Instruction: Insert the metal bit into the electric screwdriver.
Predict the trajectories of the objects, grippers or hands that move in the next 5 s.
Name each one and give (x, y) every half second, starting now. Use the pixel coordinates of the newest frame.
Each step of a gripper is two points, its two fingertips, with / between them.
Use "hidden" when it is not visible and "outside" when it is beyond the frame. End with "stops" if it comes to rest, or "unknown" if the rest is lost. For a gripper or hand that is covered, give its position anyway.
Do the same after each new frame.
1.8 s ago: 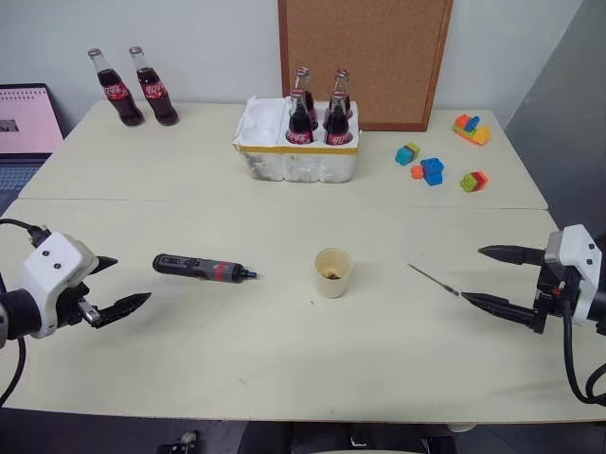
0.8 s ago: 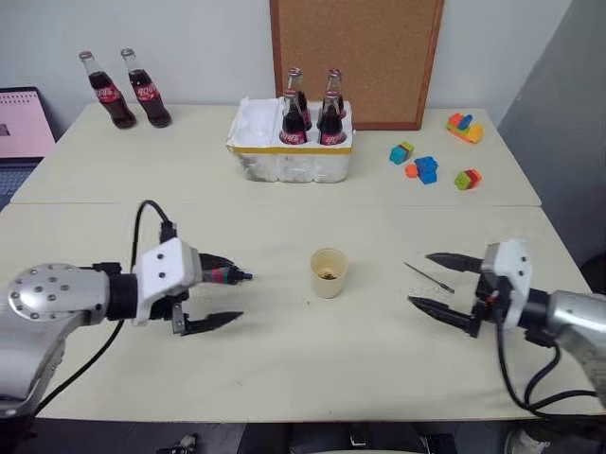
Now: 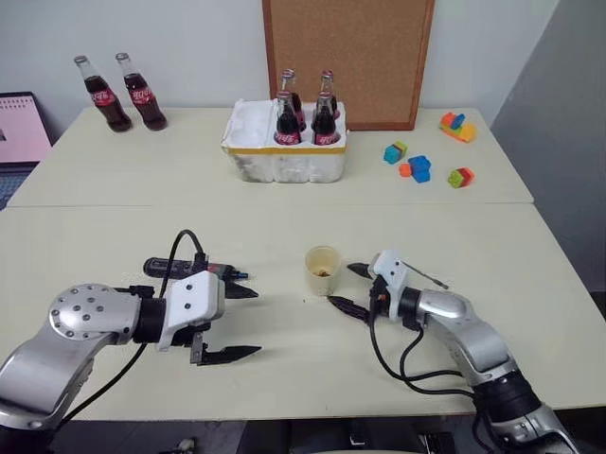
translucent beige plastic cup: (323, 270) (323, 270) (330, 270) (464, 224) (490, 224) (496, 230) (498, 231) (504, 233) (498, 230) stops
dark electric screwdriver: (194, 270) (194, 270) (197, 270) (194, 270) (194, 270) (199, 270) (199, 270) (201, 268) (197, 269) (196, 270) (223, 260)
left gripper: (259, 295)/(262, 348) (257, 293)/(261, 345) (263, 281)/(270, 332) (343, 246)/(356, 296) (380, 225)/(397, 274) (365, 226)/(383, 271) (280, 233)/(286, 279) (224, 241)/(217, 286) (227, 252)/(221, 292) (231, 261)/(226, 289) (254, 249)/(254, 269)
right gripper: (347, 266)/(327, 297) (329, 264)/(304, 296) (338, 264)/(312, 290) (471, 226)/(436, 235) (495, 224)/(457, 229) (514, 260)/(471, 261) (437, 264)/(411, 293) (372, 274)/(357, 321) (358, 284)/(342, 332) (355, 283)/(338, 331) (364, 271)/(346, 320)

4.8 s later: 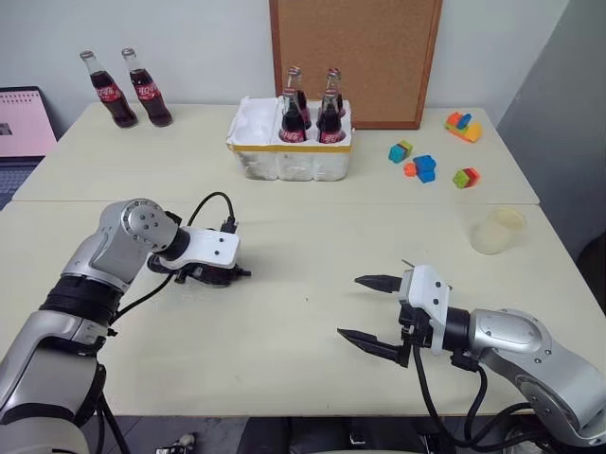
dark electric screwdriver: (198, 270) (260, 245) (323, 220) (323, 233) (298, 241) (304, 238) (315, 232) (322, 229) (323, 230) (328, 236) (338, 250)
long metal bit: (427, 274) (429, 274) (431, 273) (432, 274) (420, 270) (425, 273) (432, 275) (436, 277) (435, 276) (427, 259) (401, 195)
left gripper: (233, 265)/(230, 285) (286, 226)/(291, 245) (339, 187)/(351, 205) (335, 199)/(347, 213) (298, 210)/(313, 224) (303, 207)/(319, 221) (316, 202)/(332, 216) (323, 199)/(339, 213) (325, 200)/(341, 214) (331, 206)/(346, 221) (345, 219)/(356, 236)
right gripper: (354, 280)/(336, 329) (379, 257)/(361, 307) (403, 235)/(385, 285) (404, 223)/(386, 274) (396, 231)/(381, 284) (410, 241)/(395, 285) (430, 252)/(415, 284) (442, 265)/(430, 285) (439, 274)/(433, 283) (430, 259)/(425, 264) (401, 201)/(398, 205)

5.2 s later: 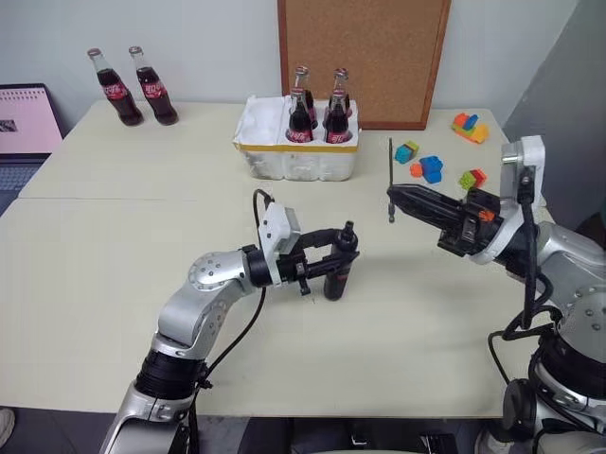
dark electric screwdriver: (340, 263) (335, 268) (333, 268) (330, 268) (330, 268) (330, 268) (322, 270) (328, 271) stops
long metal bit: (391, 181) (369, 163) (352, 174) (334, 184) (333, 198) (344, 181) (345, 185) (335, 196) (327, 201) (319, 206) (320, 209)
left gripper: (348, 234)/(360, 253) (344, 240)/(352, 263) (341, 240)/(349, 263) (338, 240)/(346, 263) (337, 242)/(345, 264) (339, 241)/(346, 264) (324, 245)/(333, 269) (335, 244)/(343, 268) stops
right gripper: (389, 187)/(386, 192) (365, 171)/(363, 176) (348, 182)/(346, 187) (331, 193)/(329, 198) (330, 203)/(328, 208) (341, 189)/(338, 195) (342, 193)/(339, 199) (333, 202)/(331, 208) (326, 206)/(323, 211) (318, 213)/(316, 218) (319, 215)/(317, 220)

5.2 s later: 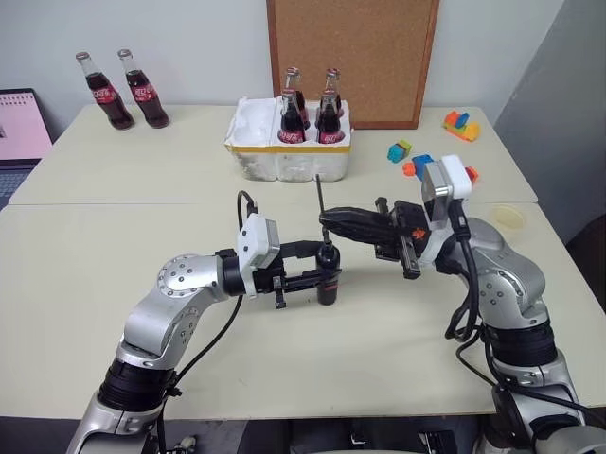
long metal bit: (322, 209) (325, 215) (325, 218) (324, 226) (324, 222) (328, 220) (329, 221) (331, 223) (328, 224) (329, 228) (329, 230)
right gripper: (321, 215)/(319, 219) (324, 219)/(321, 223) (323, 220)/(322, 225) (322, 227)/(320, 233) (325, 227)/(323, 233) (327, 227)/(325, 233) (328, 229)/(326, 234) (328, 230)/(326, 236) (325, 232)/(323, 237) stops

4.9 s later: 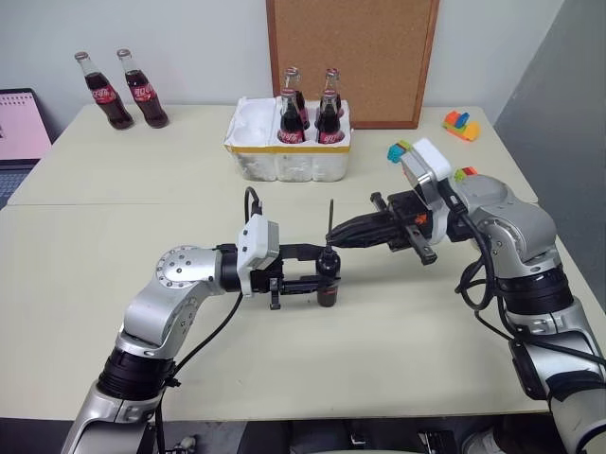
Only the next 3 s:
dark electric screwdriver: (328, 276) (328, 276) (330, 276) (317, 261) (286, 244) stops
long metal bit: (329, 230) (330, 232) (334, 232) (324, 210) (347, 231) (353, 259) (350, 261)
left gripper: (335, 252)/(341, 279) (336, 251)/(341, 279) (338, 251)/(343, 279) (325, 235)/(331, 259) (316, 233)/(315, 252) (316, 243)/(312, 262) (310, 234)/(305, 261)
right gripper: (327, 235)/(326, 240) (328, 235)/(329, 247) (334, 228)/(342, 261) (361, 204)/(359, 255) (403, 216)/(388, 269) (412, 234)/(394, 285) (409, 244)/(396, 295)

